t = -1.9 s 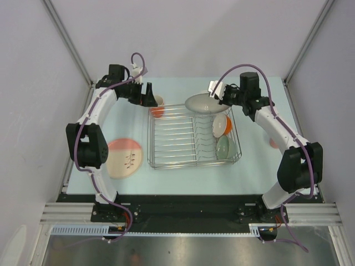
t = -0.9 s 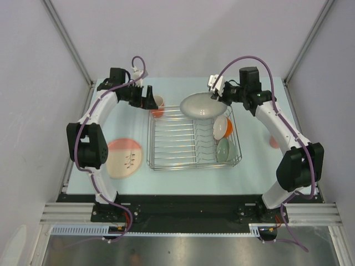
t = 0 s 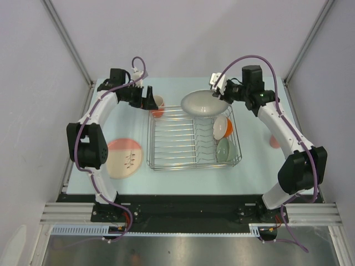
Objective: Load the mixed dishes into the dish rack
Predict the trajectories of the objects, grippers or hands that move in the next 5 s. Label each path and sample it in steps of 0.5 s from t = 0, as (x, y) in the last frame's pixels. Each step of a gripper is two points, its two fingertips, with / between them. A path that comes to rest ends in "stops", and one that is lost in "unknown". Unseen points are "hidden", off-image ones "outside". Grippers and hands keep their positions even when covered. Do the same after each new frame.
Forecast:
white deep plate: (204, 103) (205, 99) (206, 97) (207, 100) (207, 101) (205, 103) (204, 104) (209, 106) (205, 109) (204, 111) (204, 112)
robot's right gripper: (214, 93)/(214, 92) (215, 86)/(215, 86) (215, 87)/(215, 87) (216, 91)/(216, 90) (215, 92)/(215, 92) (213, 94)/(213, 94) (213, 97)/(213, 97) (220, 100)/(220, 100) (214, 103)/(214, 103) (213, 126)/(218, 108) (220, 114)/(229, 96)

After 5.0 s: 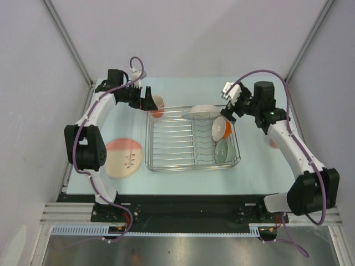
white deep plate: (204, 112) (204, 112) hidden (204, 112) (208, 112) (211, 112) (216, 111) (220, 111) stops
wire dish rack: (192, 139) (192, 139) (192, 139) (192, 138) (195, 138) (197, 137) (201, 136) (204, 135) stops
orange and white bowl: (221, 129) (221, 129) (221, 129) (222, 129) (225, 128) (229, 128) (232, 129) (235, 129) stops
pale green bowl: (225, 151) (225, 151) (225, 151) (225, 151) hidden hidden hidden hidden (237, 152) stops
robot's left gripper: (146, 106)/(157, 108) (153, 105)/(164, 107) (127, 99)/(140, 103) (94, 138)/(111, 140) (91, 148)/(107, 149) (94, 150)/(109, 150) (96, 151)/(110, 151) (97, 151)/(111, 151) (104, 150)/(107, 150) (107, 150)/(107, 150) (104, 138)/(104, 138)
robot's right gripper: (221, 113)/(231, 95) (229, 100)/(246, 86) (181, 105)/(196, 90) (133, 138)/(141, 120) (134, 147)/(140, 132) (140, 138)/(147, 124) (150, 131)/(158, 117) (131, 146)/(139, 134) (137, 150)/(145, 142) (136, 151)/(144, 144) (136, 145)/(143, 140)

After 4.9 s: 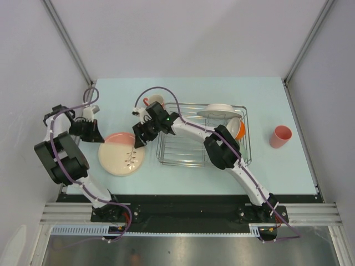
pink and cream plate: (121, 154) (126, 152) (125, 152) (130, 152) (128, 153) (134, 150) (146, 133) (184, 123) (211, 125) (216, 129) hidden
robot's left gripper: (104, 141)/(104, 141) (111, 137)/(111, 137) (112, 135)/(112, 135) (122, 131)/(122, 131) (118, 127)/(129, 130) (107, 127)/(119, 128) (121, 137)/(133, 139) (136, 124)/(148, 128) (152, 117)/(164, 123) (155, 123)/(166, 129) (155, 124)/(166, 131)
robot's right gripper: (136, 147)/(143, 141) (134, 144)/(140, 140) (134, 143)/(138, 140) (135, 142)/(136, 142) (132, 142)/(133, 141) (136, 140)/(137, 138) (146, 124)/(147, 122) (183, 125)/(183, 122) (210, 118)/(211, 115) (217, 126)/(218, 123) (217, 128)/(218, 126)

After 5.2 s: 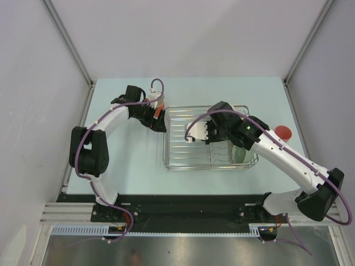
pink and cream plate: hidden hidden hidden hidden hidden (218, 139) (218, 139) (215, 141) (214, 142) (212, 142) (210, 142)
wire dish rack: (210, 137) (210, 137) (210, 137) (210, 137) (210, 137) (210, 137) (210, 137) (208, 137) (204, 137) (202, 138) (200, 138)
pale green bowl: (242, 152) (242, 152) (242, 152) (242, 152) (242, 152) (242, 152) (242, 152) (239, 151) (236, 151) (234, 151) (233, 151)
robot's left gripper: (155, 125)/(166, 131) (155, 124)/(166, 131) (155, 124)/(166, 131) (155, 124)/(166, 131) (155, 124)/(166, 131) (155, 124)/(166, 131) (155, 124)/(165, 131) (153, 124)/(163, 131) (149, 124)/(160, 131) (144, 124)/(156, 130) (138, 91)/(153, 91)
robot's right gripper: (214, 130)/(214, 127) (215, 131)/(215, 128) (216, 132)/(216, 130) (219, 133)/(219, 130) (217, 133)/(217, 130) (215, 132)/(215, 130) (215, 133)/(215, 130) (213, 151)/(214, 130) (206, 143)/(211, 121) (182, 112)/(198, 98) (184, 110)/(201, 98)

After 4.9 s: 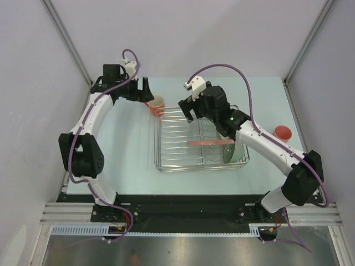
orange mug: (156, 106) (156, 107) (155, 107) (155, 108) (154, 108) (147, 105) (137, 100) (135, 101) (147, 105) (156, 110) (159, 115)
robot's left gripper: (139, 95)/(154, 98) (137, 100)/(153, 98) (141, 107)/(155, 105) (146, 110)/(154, 109) (149, 111)/(152, 110) (148, 110)/(150, 109) (131, 100)/(134, 100) (130, 89)/(132, 91) (147, 95)/(149, 98) (158, 101)/(158, 103) (164, 111)/(164, 112)
robot's right gripper: (184, 109)/(201, 97) (182, 114)/(199, 101) (186, 115)/(202, 103) (189, 115)/(205, 104) (192, 114)/(208, 104) (192, 113)/(209, 103) (189, 113)/(206, 103) (180, 110)/(189, 111) (175, 99)/(174, 107) (164, 114)/(163, 123) (162, 120)/(163, 128)

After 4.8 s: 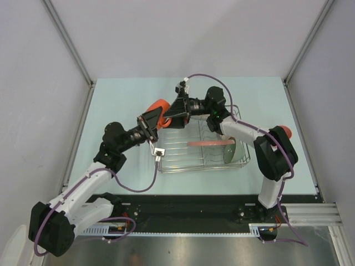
orange mug: (159, 113) (160, 117) (161, 116) (161, 114) (168, 102) (179, 90) (167, 116) (170, 122) (169, 127) (166, 125) (167, 124)
robot's left gripper: (162, 108)/(162, 109) (165, 114)/(165, 115) (168, 115)/(167, 116) (164, 100)/(161, 107) (148, 97)/(147, 104) (136, 107)/(135, 116) (125, 104)/(135, 122) (123, 120)/(137, 131) (128, 117)/(143, 125) stops
robot's right gripper: (162, 116)/(162, 126) (162, 126)/(163, 130) (163, 127)/(164, 130) (163, 127)/(163, 128) (163, 116)/(164, 116) (180, 104)/(182, 104) (174, 127)/(176, 127) (175, 132)/(177, 131) (176, 135)/(178, 134) (174, 135)/(176, 133) (174, 135)/(178, 131)

